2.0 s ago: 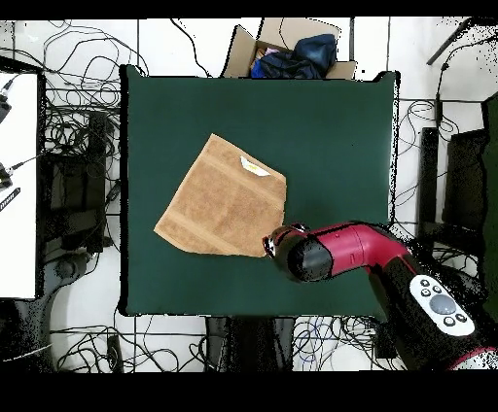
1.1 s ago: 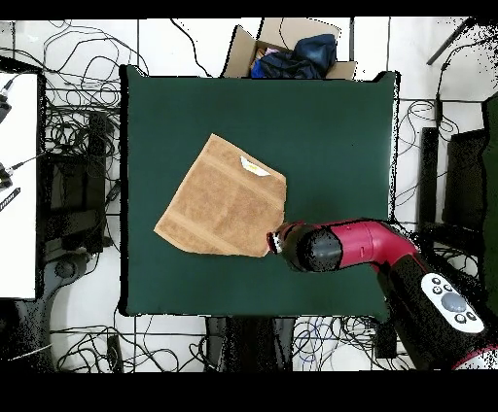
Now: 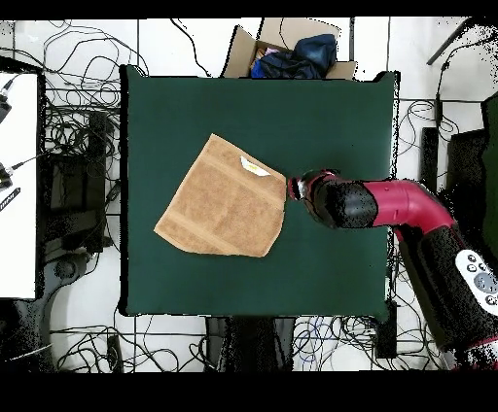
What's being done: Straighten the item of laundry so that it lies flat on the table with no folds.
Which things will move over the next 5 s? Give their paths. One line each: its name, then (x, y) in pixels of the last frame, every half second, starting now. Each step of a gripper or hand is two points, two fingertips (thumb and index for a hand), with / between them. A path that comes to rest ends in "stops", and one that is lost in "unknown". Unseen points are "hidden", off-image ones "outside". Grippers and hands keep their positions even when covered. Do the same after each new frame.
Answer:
human hand: outside outside outside outside outside (289, 62)/(305, 72) (280, 44)/(289, 49) outside outside outside outside
gripper: (295, 179)/(309, 174) (303, 152)/(316, 149) (294, 143)/(307, 140) (283, 146)/(295, 145) (279, 146)/(291, 145) (279, 146)/(291, 145) (279, 152)/(291, 151) (277, 166)/(289, 165) (277, 169)/(289, 167) stops

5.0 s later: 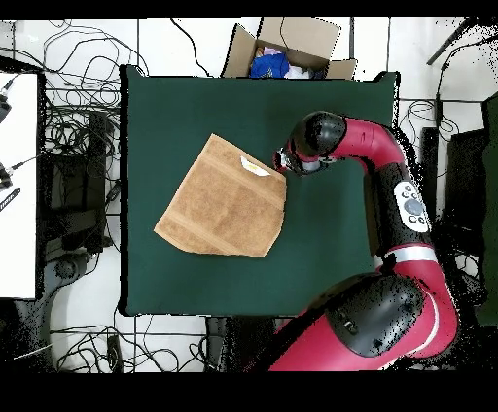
tan towel: (224, 201) (225, 203) (227, 205) (229, 207) stops
gripper: (280, 177)/(292, 176) (289, 196)/(301, 194) (294, 203)/(307, 202) (304, 216)/(317, 215) (330, 241)/(345, 239) (347, 236)/(363, 236) (348, 219)/(362, 220) (341, 203)/(354, 205) (327, 178)/(340, 180) (318, 169)/(330, 170) (300, 167)/(311, 165)

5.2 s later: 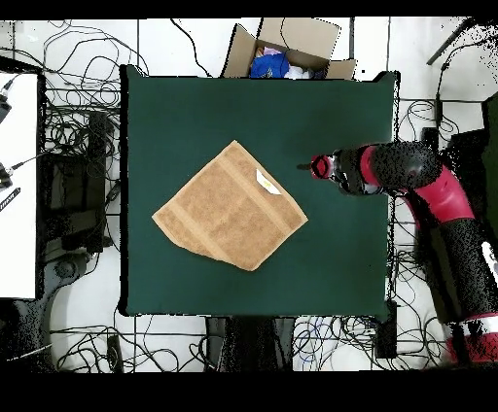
gripper: (301, 167)/(311, 166) (284, 166)/(294, 163) (268, 169)/(278, 166) (264, 166)/(274, 163) (250, 164)/(260, 161) (239, 163)/(249, 159) (237, 160)/(248, 157) (237, 160)/(247, 156) (237, 161)/(248, 157) (237, 161)/(248, 157) (241, 160)/(246, 159)

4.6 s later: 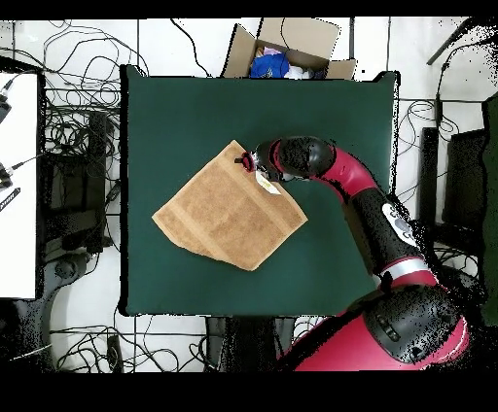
tan towel: (230, 208) (230, 208) (230, 208) (232, 209) (240, 203) (251, 189) (259, 178) (268, 171) (274, 168) (280, 166) (283, 166)
gripper: (237, 161)/(248, 157) (243, 160)/(245, 160) (244, 160)/(244, 160) (246, 160)/(246, 160) (268, 160)/(268, 160) (285, 145)/(285, 145) (291, 136)/(291, 136) (305, 134)/(305, 134) (317, 134)/(317, 134) (323, 135)/(323, 135) (329, 137)/(329, 137)

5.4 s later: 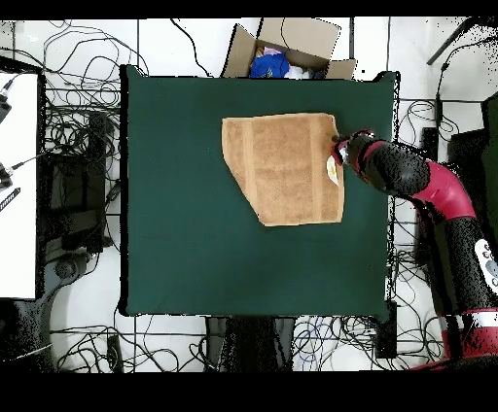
tan towel: (286, 166) (296, 165) (308, 164) (320, 162) (326, 161) stops
gripper: (337, 138)/(337, 138) (351, 147)/(351, 147) (364, 149)/(364, 149) (380, 146)/(380, 146) (380, 146)/(383, 144) (375, 148)/(386, 139) (380, 140)/(392, 131) (388, 143)/(400, 133) (375, 142)/(387, 131) (353, 148)/(364, 137) (329, 143)/(341, 133)

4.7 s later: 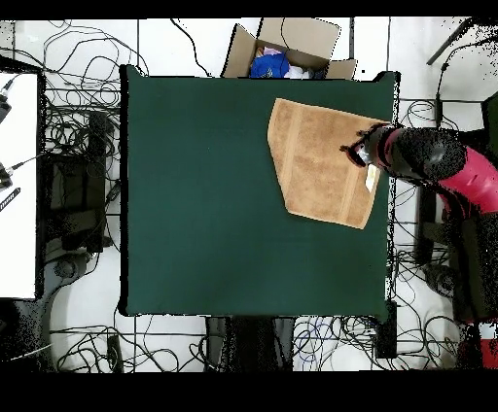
gripper: (343, 148)/(354, 137) (324, 142)/(336, 132) (312, 150)/(323, 141) (306, 152)/(320, 146) (308, 155)/(323, 153) (307, 164)/(322, 166) (315, 161)/(329, 167) (317, 167)/(330, 174) (320, 186)/(332, 194) (308, 195)/(320, 203) (294, 184)/(305, 193)

